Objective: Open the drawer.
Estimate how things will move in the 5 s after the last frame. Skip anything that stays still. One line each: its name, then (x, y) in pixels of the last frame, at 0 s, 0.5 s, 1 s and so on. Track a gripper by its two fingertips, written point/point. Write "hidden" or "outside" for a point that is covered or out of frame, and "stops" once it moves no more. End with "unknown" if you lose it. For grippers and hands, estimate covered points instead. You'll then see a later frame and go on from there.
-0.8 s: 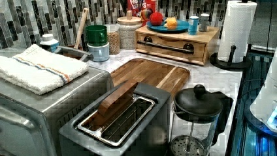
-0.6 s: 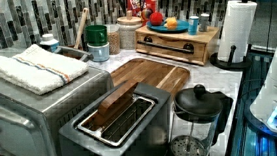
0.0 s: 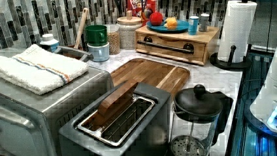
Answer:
black robot gripper: (120, 14)/(143, 12) (133, 25)/(151, 21) (145, 32)/(160, 27) (152, 33)/(165, 27) (148, 32)/(160, 26) (146, 38)/(158, 32) (148, 47)/(160, 41) (150, 54)/(161, 47) (149, 58)/(161, 51) (146, 58)/(158, 52) (138, 64)/(151, 58)

